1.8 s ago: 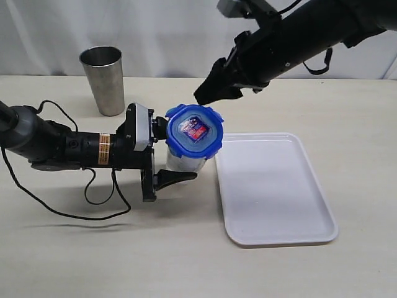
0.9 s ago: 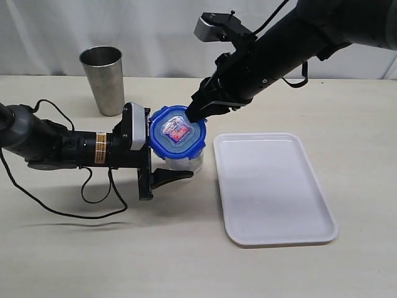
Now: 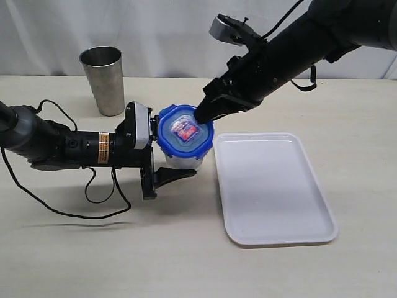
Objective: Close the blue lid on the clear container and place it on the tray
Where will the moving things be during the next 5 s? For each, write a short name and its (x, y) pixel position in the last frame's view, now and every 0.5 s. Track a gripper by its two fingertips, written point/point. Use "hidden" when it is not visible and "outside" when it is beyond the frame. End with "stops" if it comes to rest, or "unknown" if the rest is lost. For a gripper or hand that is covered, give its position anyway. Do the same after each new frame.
clear container with blue lid: (184, 139) (191, 138) (193, 140) (192, 144) (193, 150) (191, 158) (185, 154) (179, 136) (182, 119) (209, 107) (235, 117)
robot's left gripper: (191, 135)/(195, 172) (189, 135)/(194, 171) (190, 137)/(193, 174) (190, 138)/(192, 176) (192, 138)/(193, 177) (192, 138)/(192, 182) (189, 131)/(193, 170) (193, 132)/(199, 166) (185, 118)/(199, 139) (208, 105)/(228, 133) (219, 107)/(228, 142)
robot's right gripper: (196, 122)/(208, 119) (220, 128)/(228, 118) (181, 110)/(179, 82) (197, 137)/(189, 112) (191, 148)/(184, 125) (194, 165)/(186, 146) (168, 124)/(167, 106) (172, 70)/(181, 57) (226, 9)/(228, 8) (395, 0)/outside outside

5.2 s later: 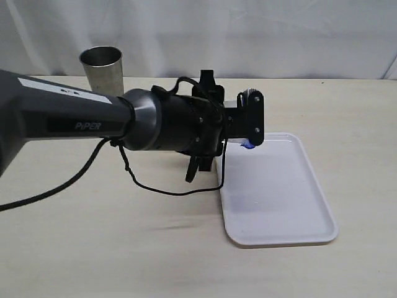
clear container with blue lid: (228, 120) (214, 122) (243, 134) (271, 146) (300, 128) (296, 130) (283, 135) (279, 130) (276, 128) (274, 129) (273, 132)
robot's left gripper: (211, 103)/(211, 140) (223, 113)/(198, 140) (235, 115)/(214, 145) (262, 137)/(264, 173) (292, 125)/(309, 156) (302, 116)/(320, 144) (287, 135)/(305, 162) (271, 114)/(294, 134) (269, 117)/(292, 137) (270, 115)/(296, 141) (273, 123)/(294, 153)

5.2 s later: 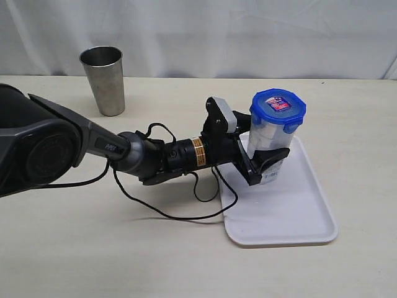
robot's left gripper: (268, 122)/(289, 152) (250, 132)/(264, 161) (228, 126)/(234, 142) (194, 108)/(194, 108) (100, 75)/(100, 75) (34, 85)/(34, 85) outside outside outside outside outside

